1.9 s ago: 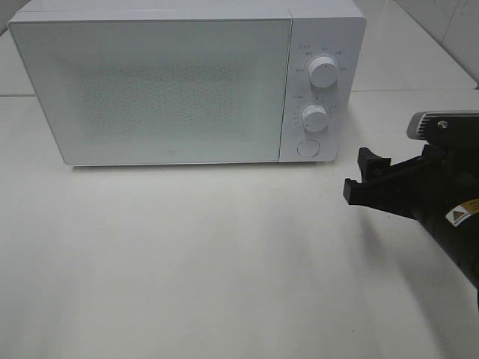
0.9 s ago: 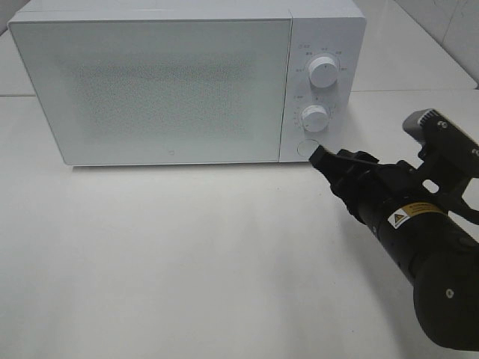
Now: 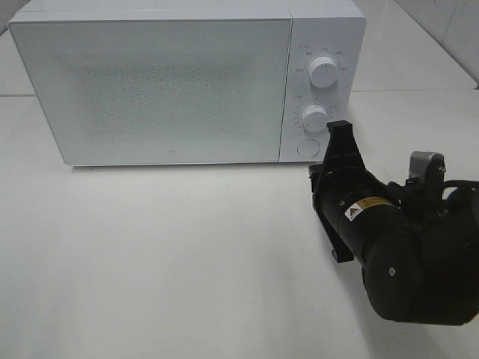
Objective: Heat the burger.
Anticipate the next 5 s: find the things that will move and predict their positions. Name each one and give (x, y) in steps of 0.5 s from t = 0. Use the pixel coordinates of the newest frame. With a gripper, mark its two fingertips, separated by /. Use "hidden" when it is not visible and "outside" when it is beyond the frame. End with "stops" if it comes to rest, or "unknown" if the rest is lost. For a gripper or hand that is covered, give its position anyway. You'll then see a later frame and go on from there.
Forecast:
white microwave door: (159, 91) (159, 91) (159, 91) (159, 91) (159, 91) (159, 91) (156, 99) (134, 131) (112, 148) (91, 159) (70, 170)
right gripper: (328, 165)/(329, 174) (319, 154)/(320, 162) (313, 149)/(314, 157) (308, 147)/(308, 154) (311, 145)/(312, 152) (308, 144)/(308, 151) (306, 145)/(307, 152) (305, 145)/(306, 152) (307, 151)/(309, 158) (309, 159)/(312, 165) (311, 166)/(315, 173)

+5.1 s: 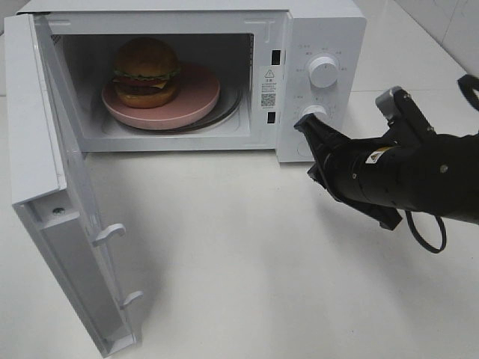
right gripper: (311, 168)/(316, 174) (314, 206)/(321, 210) (326, 223)/(333, 226) (352, 207)/(356, 211) (337, 197)/(341, 200) (327, 201)/(330, 205) (290, 194)/(294, 198) (243, 173)/(246, 184) (216, 121)/(214, 162) (189, 105)/(186, 154) (176, 99)/(173, 149)

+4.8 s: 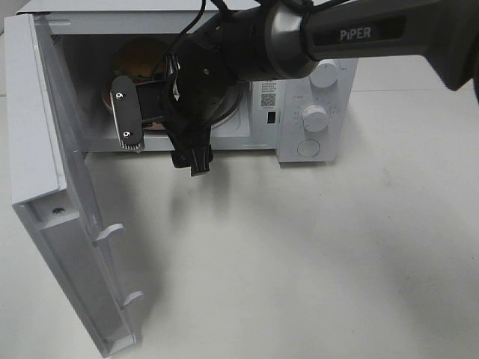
pink plate: (161, 96) (161, 96) (161, 96) (161, 97) (165, 97) (173, 100) (172, 111) (170, 122) (172, 133) (190, 141) (216, 150)
burger: (146, 73) (146, 73) (146, 73) (146, 73) (151, 74) (165, 74) (162, 84) (158, 95) (158, 105) (172, 109) (194, 114)
right gripper: (177, 101)/(174, 153) (174, 96)/(171, 144) (179, 97)/(176, 147) (188, 94)/(186, 135) (184, 113)/(184, 127) (183, 118)/(183, 128) (188, 128)/(188, 138) (193, 139)/(193, 148) (202, 150)/(203, 160) (230, 158)/(231, 168) (263, 169)/(264, 180)

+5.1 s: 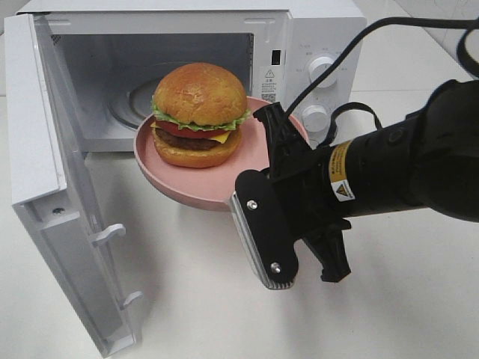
pink plate: (222, 153) (264, 174) (336, 166) (407, 157) (478, 148) hidden hidden hidden (478, 260) (475, 257) (475, 257)
burger: (199, 115) (242, 135) (321, 129) (400, 123) (478, 117) hidden hidden hidden hidden hidden hidden
right gripper: (270, 172)/(271, 183) (319, 200)/(320, 212) outside outside outside outside outside (473, 221)/(472, 232) (454, 246)/(450, 263) (457, 224)/(442, 269) outside

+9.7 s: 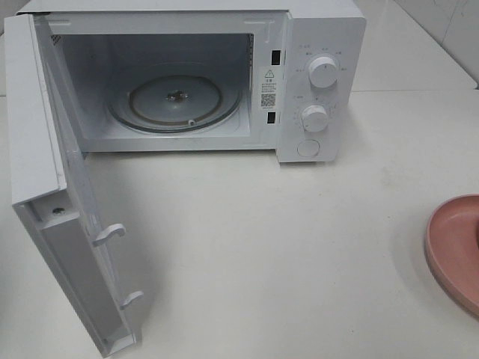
white microwave door: (66, 172) (66, 172) (66, 172) (89, 157) (148, 121) (157, 99) (158, 95) stops
left gripper: outside outside outside (32, 120)/(37, 127) (112, 105)/(117, 111) (171, 61)/(178, 64) (214, 60)/(222, 62) (227, 64)/(234, 67) (239, 76)/(247, 79) (259, 120)/(272, 125) (193, 122)/(206, 127)

